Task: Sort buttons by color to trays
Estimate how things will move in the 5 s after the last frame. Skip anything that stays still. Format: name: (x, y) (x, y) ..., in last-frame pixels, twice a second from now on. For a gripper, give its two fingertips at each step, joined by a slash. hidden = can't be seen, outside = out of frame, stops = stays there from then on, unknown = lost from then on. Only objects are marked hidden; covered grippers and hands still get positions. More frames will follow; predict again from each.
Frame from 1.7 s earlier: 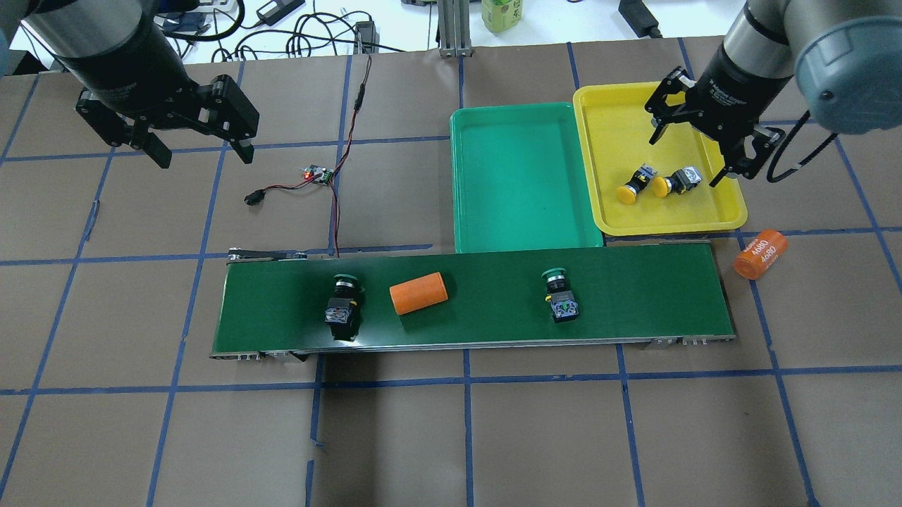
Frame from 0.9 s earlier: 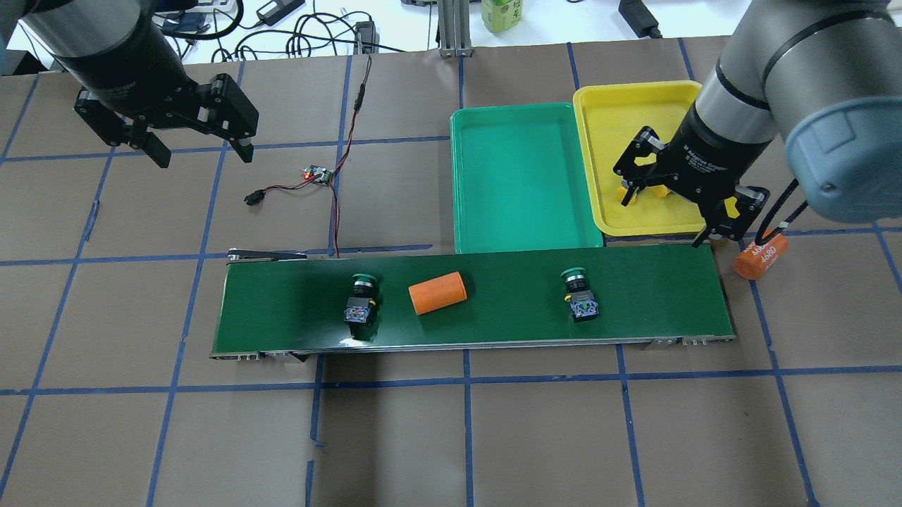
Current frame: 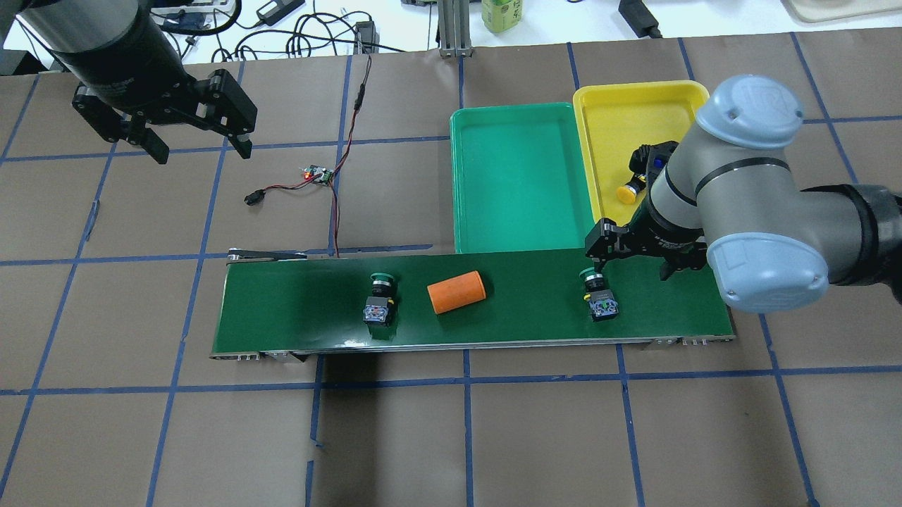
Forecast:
green push button: (599, 294) (608, 285) (616, 276) (625, 267) (599, 180) (562, 171) (547, 185) stops
green push button: (379, 300) (390, 300) (400, 299) (410, 299) (422, 299) (432, 297) (441, 296) (448, 296) (463, 296) (474, 295) (484, 295)
plain orange cylinder: (457, 292) (467, 291) (477, 291) (488, 290) (498, 290) (508, 290) (517, 289) (525, 289) (541, 289) (552, 287) (562, 287)
robot's right gripper: (600, 266)/(660, 274) (596, 278)/(652, 285) (600, 302)/(646, 308) (610, 287)/(635, 290) (586, 194)/(610, 197) (548, 182)/(569, 184) (545, 175)/(594, 178) (580, 181)/(643, 180) (594, 204)/(661, 202) (598, 210)/(665, 208) (604, 204)/(673, 205)

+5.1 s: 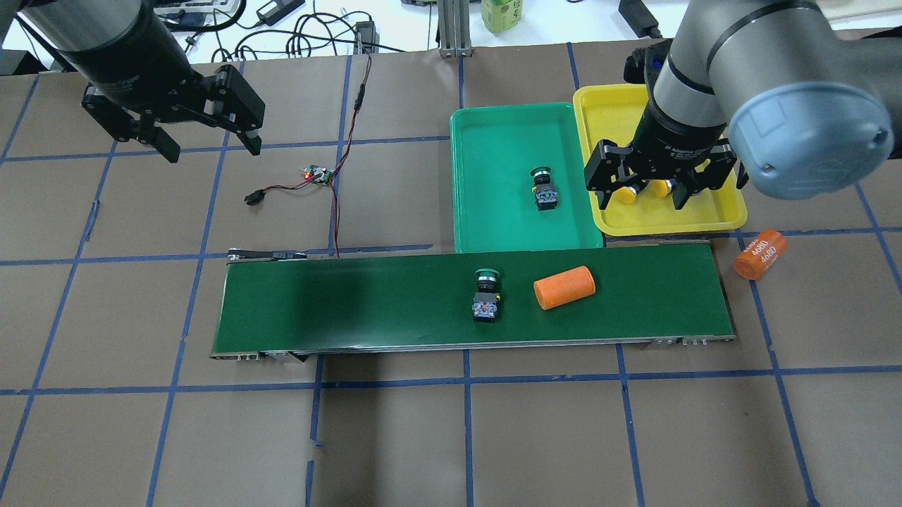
green push button: (486, 294) (494, 294) (502, 294) (516, 293) (525, 293) (535, 293) (545, 290) (552, 281) (560, 272) (561, 247) (542, 174)
plain orange cylinder: (564, 287) (573, 287) (581, 287) (594, 286) (604, 286) (614, 286) (625, 286) (637, 285) (648, 285) (659, 284) (669, 282)
robot's right gripper: (605, 204)/(673, 204) (600, 204)/(669, 205) (597, 213)/(665, 214) (583, 220)/(649, 221) (548, 238)/(609, 236) (519, 254)/(577, 251) (518, 274)/(575, 274) (532, 297)/(588, 297) (548, 302)/(580, 303) (550, 256)/(576, 258) (523, 177)/(546, 179)

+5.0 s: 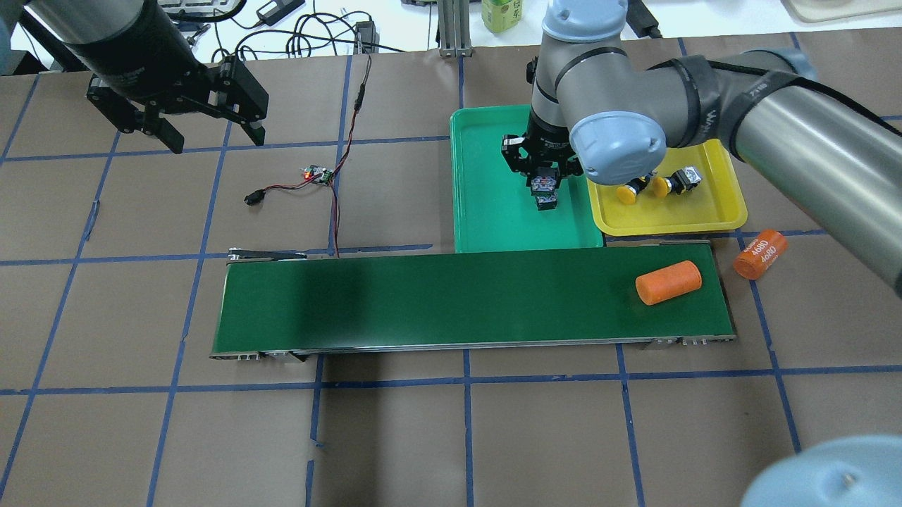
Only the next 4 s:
green push button: (544, 173) (523, 184) (510, 190) stops
plain orange cylinder: (668, 282) (678, 282) (690, 282) (703, 281) (724, 282) (750, 284) (774, 286) (778, 293) (782, 301)
robot's right gripper: (528, 179)/(551, 181) (504, 178)/(532, 179) (511, 168)/(565, 170) (548, 180)/(616, 180) (577, 212)/(653, 213) (625, 207)/(702, 211) (641, 204)/(719, 210) (633, 213)/(712, 217) (633, 217)/(712, 220)

